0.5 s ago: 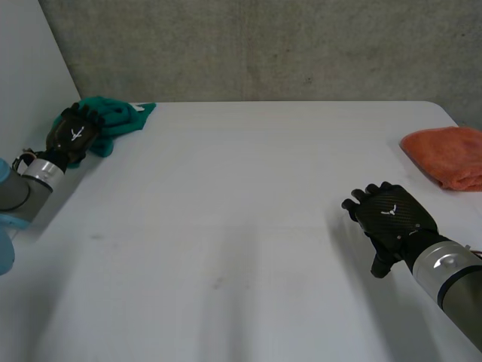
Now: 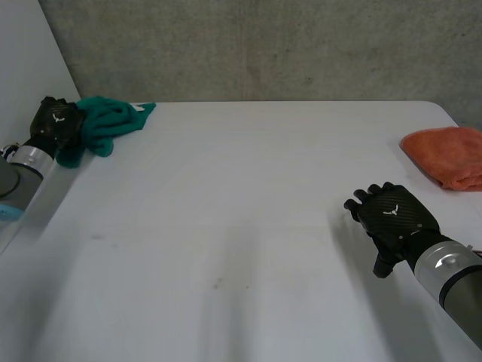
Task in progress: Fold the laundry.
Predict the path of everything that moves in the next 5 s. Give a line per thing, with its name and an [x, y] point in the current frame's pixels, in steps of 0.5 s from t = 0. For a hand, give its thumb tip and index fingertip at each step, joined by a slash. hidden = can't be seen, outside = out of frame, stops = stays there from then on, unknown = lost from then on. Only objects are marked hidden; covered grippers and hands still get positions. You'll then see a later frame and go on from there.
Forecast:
left black robot hand: [76, 145]/[84, 113] [80, 148]/[85, 114] [83, 151]/[86, 116] [85, 150]/[86, 114] [86, 150]/[81, 116] [82, 152]/[90, 116] [76, 152]/[85, 106] [101, 161]/[107, 101] [119, 189]/[129, 122] [93, 179]/[113, 125] [73, 167]/[95, 127]
right black robot hand: [380, 275]/[346, 204] [380, 276]/[347, 207] [380, 278]/[347, 210] [380, 280]/[347, 213] [381, 281]/[348, 214] [385, 281]/[352, 216] [384, 283]/[352, 217] [385, 276]/[355, 208] [385, 241]/[361, 167] [383, 240]/[359, 167] [381, 252]/[355, 184]

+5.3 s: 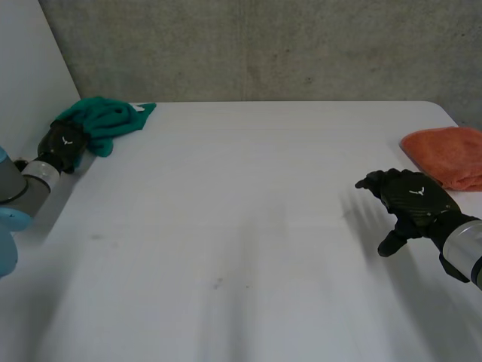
left black robot hand: [70, 170]/[89, 137] [65, 161]/[80, 132] [69, 157]/[87, 123] [76, 161]/[96, 125] [78, 164]/[97, 131] [78, 165]/[98, 132] [79, 165]/[99, 133] [80, 166]/[101, 134] [82, 157]/[105, 120] [74, 135]/[96, 90] [59, 123]/[78, 78]
right black robot hand: [382, 253]/[356, 186] [381, 256]/[355, 190] [380, 259]/[354, 193] [380, 261]/[354, 195] [379, 262]/[353, 197] [379, 263]/[353, 198] [379, 264]/[352, 200] [378, 266]/[352, 202] stops

